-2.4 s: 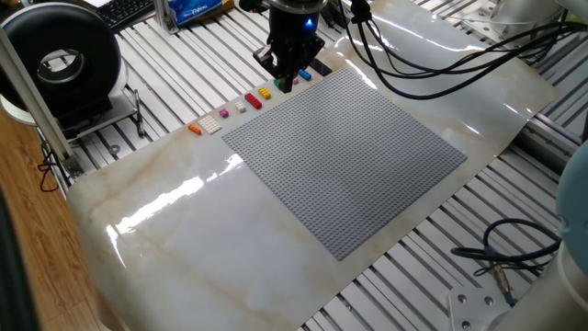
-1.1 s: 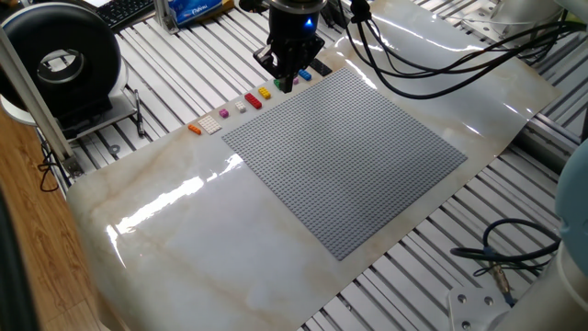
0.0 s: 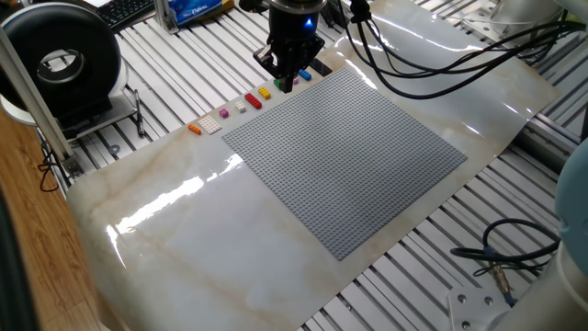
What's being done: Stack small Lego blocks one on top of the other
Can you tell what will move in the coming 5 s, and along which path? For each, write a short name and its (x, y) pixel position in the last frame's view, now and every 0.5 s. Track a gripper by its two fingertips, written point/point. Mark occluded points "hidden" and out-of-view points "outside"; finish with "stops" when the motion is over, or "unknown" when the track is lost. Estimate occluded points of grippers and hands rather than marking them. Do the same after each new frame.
gripper: (285, 88)/(285, 88) (285, 89)/(285, 88) (285, 89)/(285, 88) (286, 88)/(286, 88) (282, 89)/(282, 89) (279, 92)/(279, 92) (286, 96)/(286, 96) stops

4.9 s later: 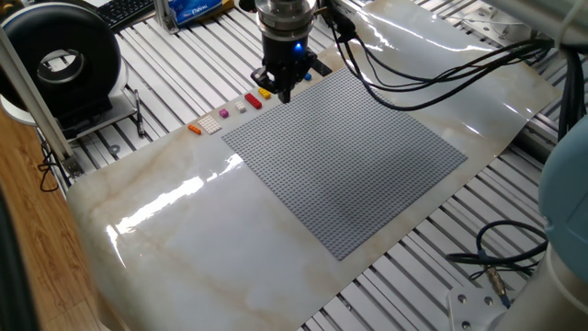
gripper: (284, 99)/(285, 99) (282, 98)/(283, 98) (285, 97)/(286, 97) (287, 94)/(288, 94) (291, 89)/(291, 88) (295, 85)/(295, 84) (295, 86)/(296, 85) stops

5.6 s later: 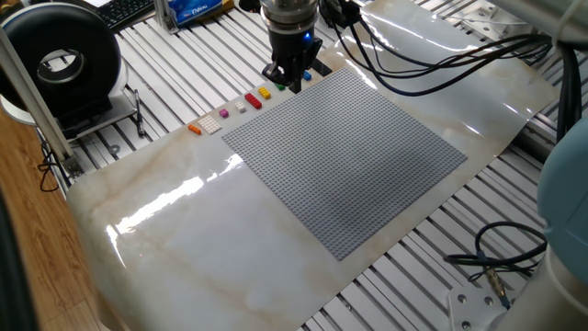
gripper: (295, 90)/(295, 89) (295, 89)/(295, 89) (295, 89)/(295, 88) (295, 88)/(296, 88) (293, 87)/(294, 87) (296, 81)/(296, 80) (302, 87)/(302, 87) (304, 93)/(304, 93) (306, 96)/(306, 95) (316, 94)/(316, 94) (326, 83)/(326, 83)

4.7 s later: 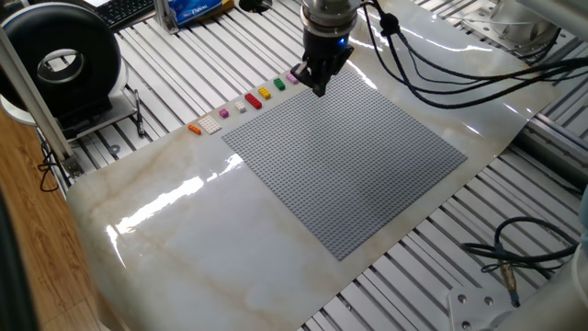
gripper: (318, 93)/(318, 93) (335, 73)/(335, 73) (357, 64)/(357, 63) (361, 65)/(361, 65) (354, 62)/(355, 62) (340, 51)/(340, 50) (326, 52)/(326, 52) (322, 50)/(322, 49) (329, 35)/(329, 35) (329, 32)/(330, 32) (319, 43)/(319, 43)

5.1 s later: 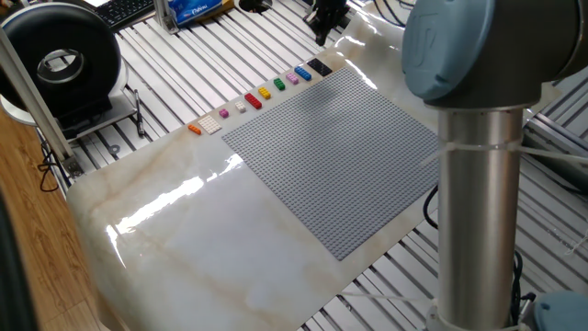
gripper: (318, 45)/(318, 45) (319, 48)/(319, 48) (320, 51)/(321, 51) (314, 56)/(322, 53) (308, 59)/(322, 54) (308, 61)/(324, 55) (308, 63)/(322, 57) (309, 66)/(322, 60) stops

